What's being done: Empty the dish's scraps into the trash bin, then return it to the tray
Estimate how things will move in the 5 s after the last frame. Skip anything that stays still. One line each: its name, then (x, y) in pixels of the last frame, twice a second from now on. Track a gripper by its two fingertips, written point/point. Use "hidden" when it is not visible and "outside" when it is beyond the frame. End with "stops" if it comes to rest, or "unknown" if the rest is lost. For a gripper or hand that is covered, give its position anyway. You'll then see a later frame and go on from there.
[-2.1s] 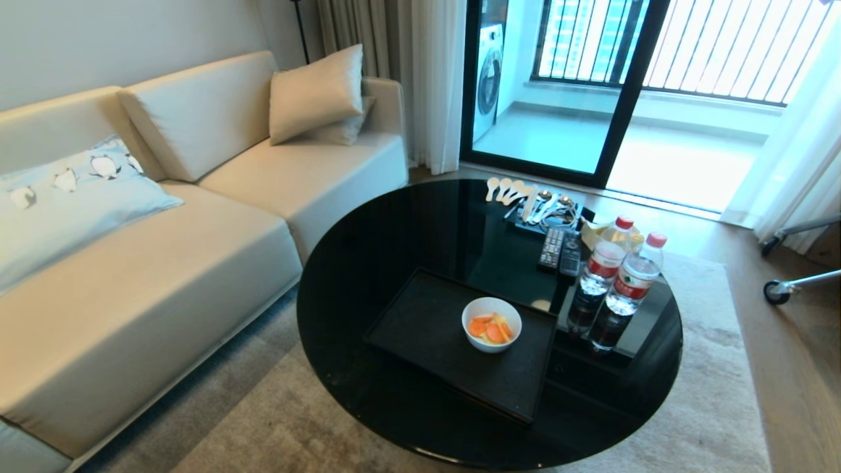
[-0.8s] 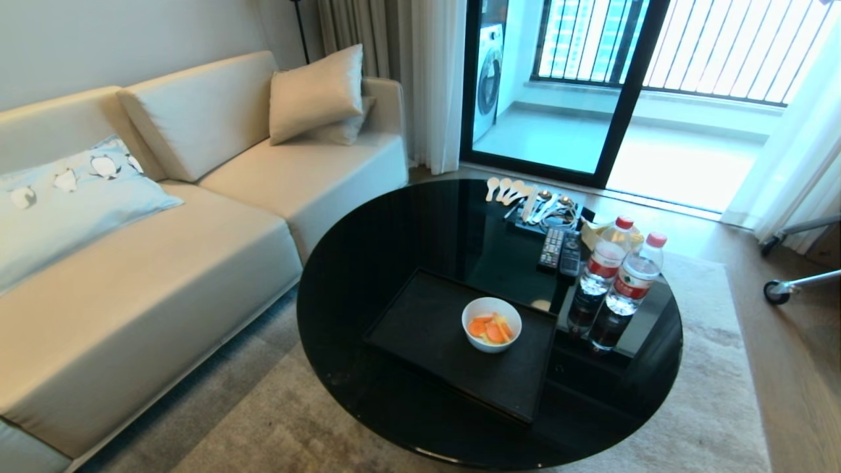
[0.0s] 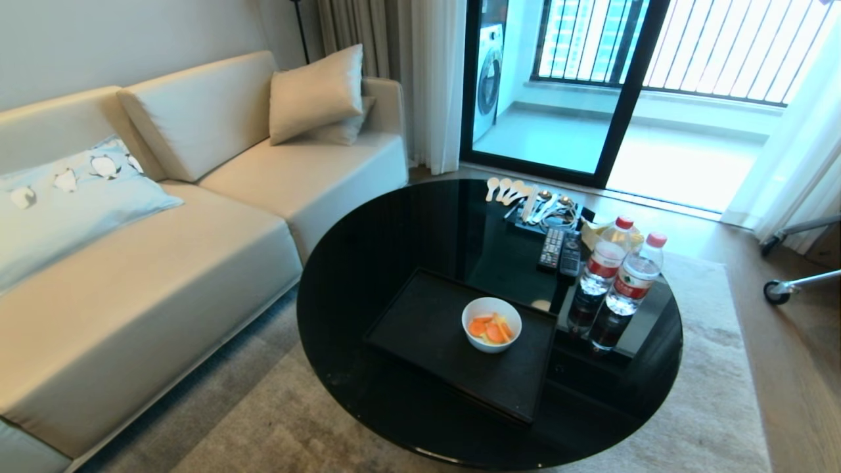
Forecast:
robot's right gripper: outside outside outside outside (691, 257)/(692, 256) (536, 251)/(537, 251) (501, 305)/(502, 305) (492, 327)/(515, 325) (492, 319)/(533, 319) (496, 319)/(542, 323) (500, 316)/(548, 322)

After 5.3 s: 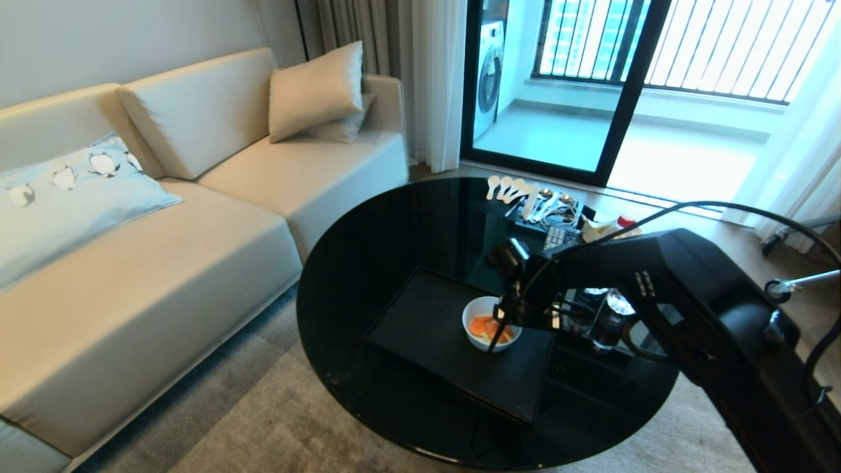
white bowl with food scraps: (491, 325) (491, 319) (491, 313) (493, 313) (493, 311) (497, 299) (530, 299) (578, 307) (626, 314) (690, 355) (757, 400)
robot's right gripper: (500, 320)/(548, 326) (503, 319)/(541, 324) (518, 318)/(519, 318) (519, 321)/(520, 321) (520, 315)/(521, 316) (525, 306)/(526, 306) (546, 281)/(547, 282) (598, 291)/(599, 291) (662, 318)/(664, 319) (744, 373)/(746, 374) outside

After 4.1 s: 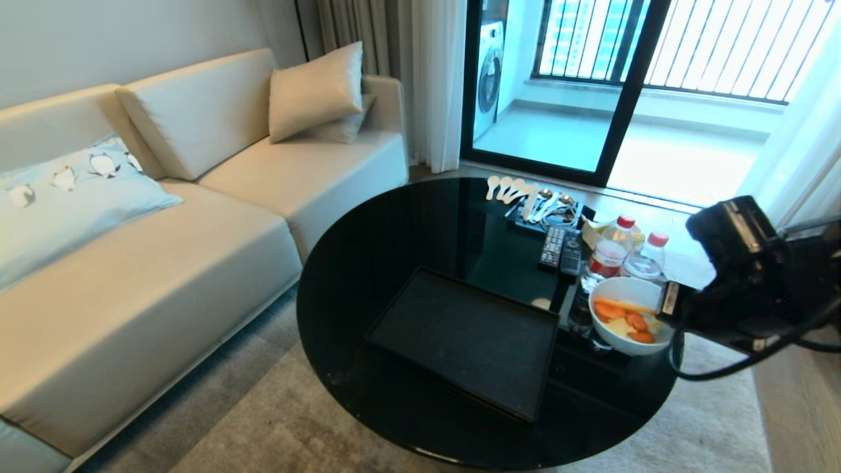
white bowl with food scraps: (632, 315) (699, 361) (766, 406) (819, 447) (812, 470) (795, 472) (790, 472) (786, 472) (780, 472) (772, 472) (766, 472)
robot's right gripper: (671, 323)/(673, 324) (758, 383)/(760, 384) outside outside outside outside outside outside outside outside outside

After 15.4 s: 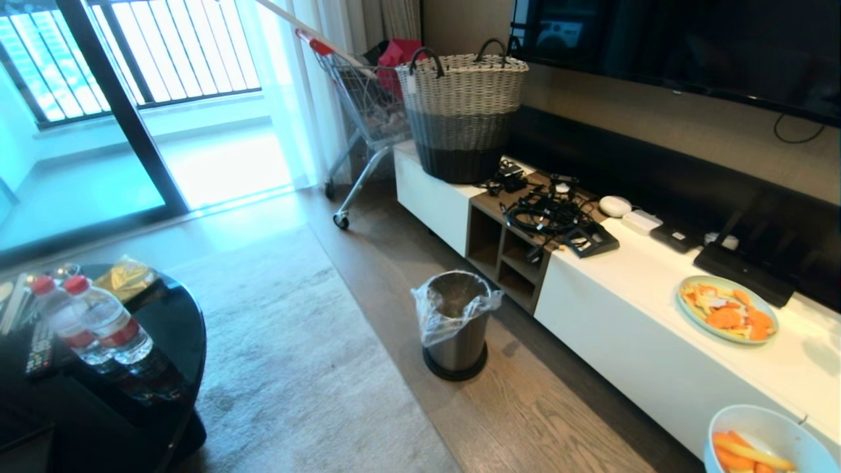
white bowl with food scraps: (769, 461) (770, 461) (770, 459) (768, 455) (762, 440) (733, 411) (707, 380) (690, 354) (677, 323) (670, 306) (669, 305)
robot's right gripper: outside outside outside outside (813, 463)/(815, 463) (771, 421)/(773, 421) (745, 388)/(747, 389) (728, 362)/(729, 362) (711, 320)/(712, 321) (706, 315)/(707, 316) (703, 307)/(705, 307)

